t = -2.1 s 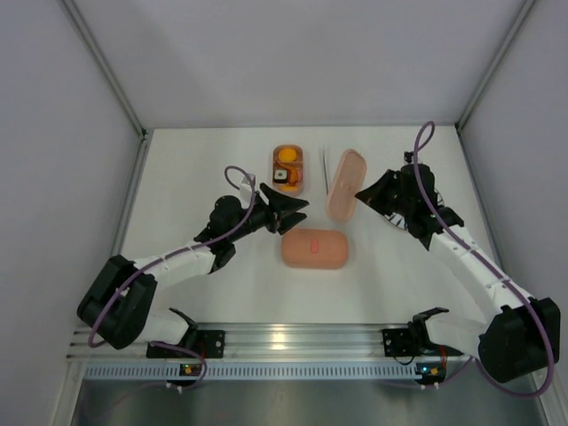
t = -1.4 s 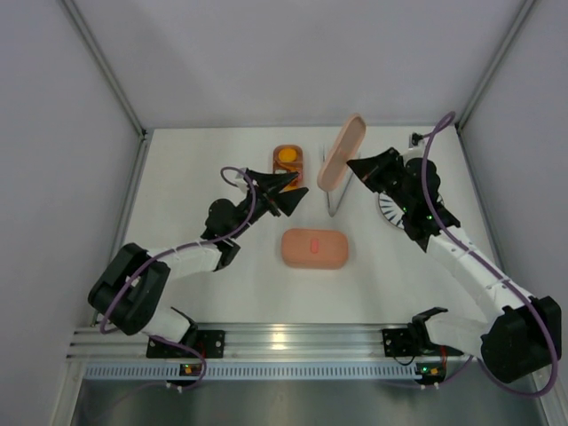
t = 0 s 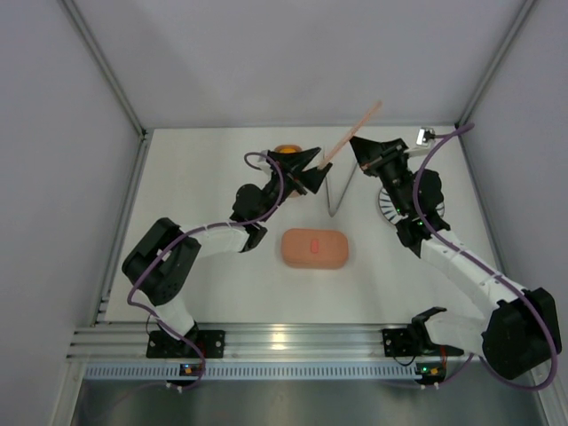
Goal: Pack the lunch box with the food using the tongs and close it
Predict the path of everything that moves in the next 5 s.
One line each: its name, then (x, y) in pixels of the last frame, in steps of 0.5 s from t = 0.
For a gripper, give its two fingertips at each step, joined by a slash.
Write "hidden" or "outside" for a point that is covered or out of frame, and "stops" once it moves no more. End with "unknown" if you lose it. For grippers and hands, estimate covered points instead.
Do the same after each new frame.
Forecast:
flat pink inner lid: (350, 135) (322, 164) (315, 190) (327, 204) (327, 204) (326, 203) (325, 201) (323, 199) (321, 198) (319, 197) (315, 197)
metal tongs: (338, 179) (350, 178) (365, 177) (376, 176) stops
robot's left gripper: (330, 162)/(319, 148) (330, 161)/(322, 150) (313, 156)/(313, 156) (297, 165)/(300, 158) (284, 192)/(291, 185) (279, 194)/(287, 187) (278, 195)/(287, 188) (278, 196)/(286, 188) (273, 202)/(282, 195) (273, 214)/(284, 207) (284, 209)/(295, 203)
robot's right gripper: (351, 136)/(351, 136) (351, 135)/(351, 135) (352, 141)/(353, 141) (337, 140)/(342, 142) (335, 175)/(344, 176) (345, 179)/(354, 179) (348, 190)/(356, 190) (351, 191)/(351, 191) (351, 197)/(351, 197) (347, 189)/(347, 189) (343, 189)/(343, 189)

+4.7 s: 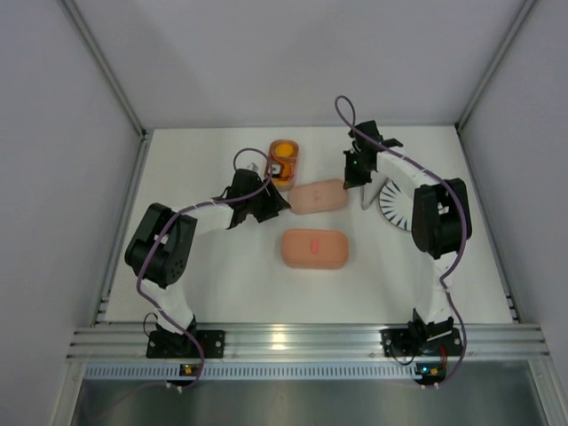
robot's left gripper: (277, 213)/(289, 206) (284, 209)/(295, 202) (286, 210)/(291, 207) (286, 208)/(286, 208) (285, 208)/(285, 208) (288, 196)/(288, 196) (287, 198)/(287, 198) (288, 199)/(288, 199) (283, 206)/(291, 202) (286, 209)/(297, 204) (290, 212)/(300, 205)
robot's right gripper: (345, 187)/(345, 187) (340, 189)/(340, 189) (334, 180)/(334, 180) (335, 183)/(335, 183) (340, 191)/(340, 191) (342, 197)/(344, 198) (352, 209)/(359, 210) (351, 204)/(353, 204) (351, 200)/(351, 200) (349, 199)/(349, 199) (344, 192)/(344, 192)

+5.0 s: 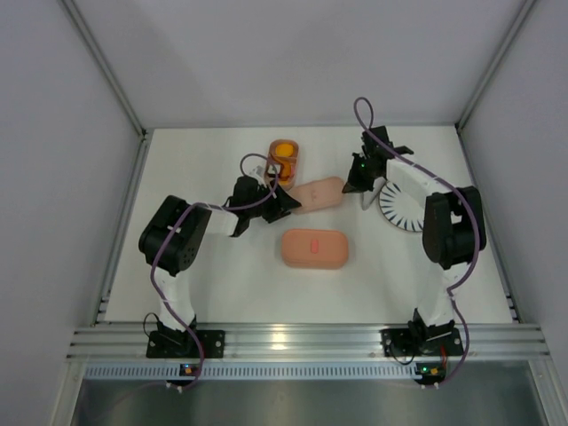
flat pink inner lid: (316, 195) (313, 201) (312, 202) (312, 202) (311, 202) (311, 202) (311, 202) (308, 201) (303, 199) stops
robot's left gripper: (290, 212)/(300, 205) (291, 219)/(299, 207) (286, 221)/(293, 208) (285, 221)/(293, 208) (285, 221)/(293, 209) (285, 221)/(293, 209) (285, 221)/(293, 209) (285, 222)/(293, 209) (285, 221)/(292, 209) (274, 217)/(284, 205) (275, 211)/(283, 202)
robot's right gripper: (344, 191)/(344, 192) (341, 192)/(342, 192) (341, 194)/(345, 195) (343, 193)/(347, 194) (342, 202)/(348, 203) (342, 200)/(348, 201) (334, 199)/(341, 200) (336, 203)/(342, 204) (330, 203)/(330, 203) (328, 207)/(328, 207) (329, 208)/(330, 208)

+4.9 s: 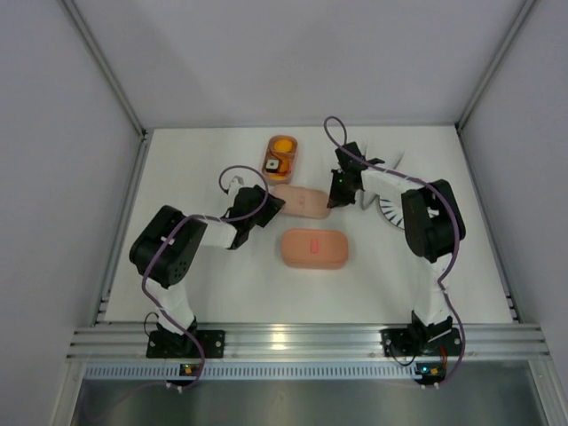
flat pink inner lid: (300, 201) (298, 205) (296, 208) (263, 191) (242, 171) (228, 149) (240, 137) (251, 135) (263, 141) (275, 151) (283, 158)
pink food tray with sushi and orange food: (280, 161) (280, 161) (280, 161) (280, 161) (280, 161) (280, 161) (280, 161) (282, 162) (288, 167) (296, 176) (302, 185)
robot's left gripper: (275, 211)/(283, 201) (281, 203)/(283, 200) (272, 205)/(274, 203) (237, 198)/(239, 196) (220, 171)/(223, 168) (217, 152)/(220, 149) (228, 137)/(230, 134) (241, 138)/(243, 135) (253, 151)/(255, 148) (263, 159)/(265, 157) (269, 170)/(271, 168)
robot's right gripper: (329, 207)/(329, 207) (333, 210)/(334, 210) (334, 198)/(343, 198) (311, 140)/(320, 142) (310, 155)/(317, 156) (311, 167)/(317, 169) (315, 170)/(321, 171) (320, 170)/(326, 172) (326, 176)/(331, 178) (333, 178)/(338, 180) (340, 185)/(345, 186)

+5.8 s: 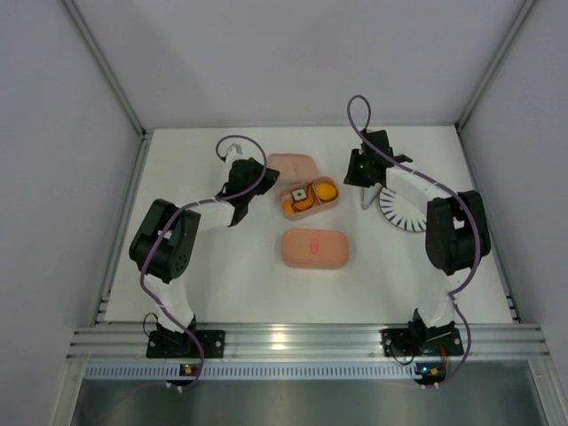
flat pink inner lid: (291, 168) (293, 160) (286, 143) (294, 167) (289, 154) (289, 182) (300, 176) (300, 178) (298, 181) (294, 185) (296, 195)
robot's left gripper: (276, 174)/(278, 173) (278, 177)/(280, 176) (267, 149)/(269, 147) (273, 173)/(275, 171) (276, 142)/(279, 141) (269, 177)/(273, 178) (288, 182)/(292, 183) (290, 182)/(294, 183) (292, 184)/(296, 185) (290, 187)/(293, 188) (289, 188)/(296, 190)
robot's right gripper: (345, 182)/(350, 183) (347, 185)/(352, 186) (349, 177)/(355, 178) (355, 174)/(362, 175) (360, 171)/(367, 172) (358, 180)/(365, 181) (355, 192)/(360, 193) (348, 198)/(353, 199) (338, 200)/(342, 201) (335, 206)/(339, 206) (337, 206)/(342, 207)

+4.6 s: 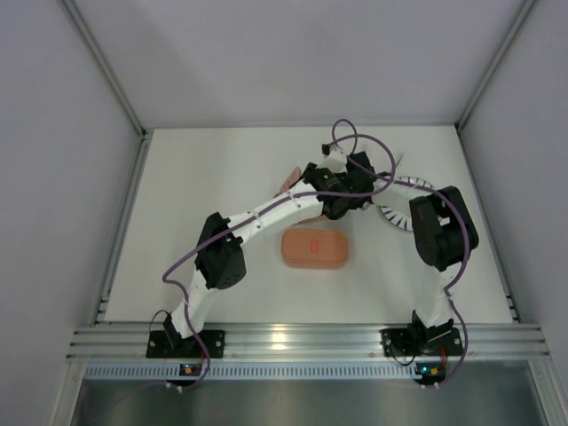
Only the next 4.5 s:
flat pink inner lid: (293, 185) (297, 199) (299, 201) (302, 203) (302, 204) (301, 205) hidden (317, 211) (313, 210) (309, 208)
robot's left gripper: (290, 188)/(294, 189) (289, 188)/(297, 191) (291, 193)/(304, 197) (298, 206)/(314, 212) (302, 215)/(320, 221) (309, 221)/(327, 227) (298, 209)/(318, 214) (279, 215)/(298, 218) (272, 213)/(291, 214) (275, 218)/(294, 220)
robot's right gripper: (335, 206)/(339, 207) (338, 204)/(343, 205) (342, 202)/(348, 203) (347, 202)/(352, 203) (349, 205)/(354, 206) (351, 210)/(356, 210) (353, 210)/(355, 211) (342, 221)/(343, 221) (333, 215)/(334, 215) (326, 203)/(328, 203)

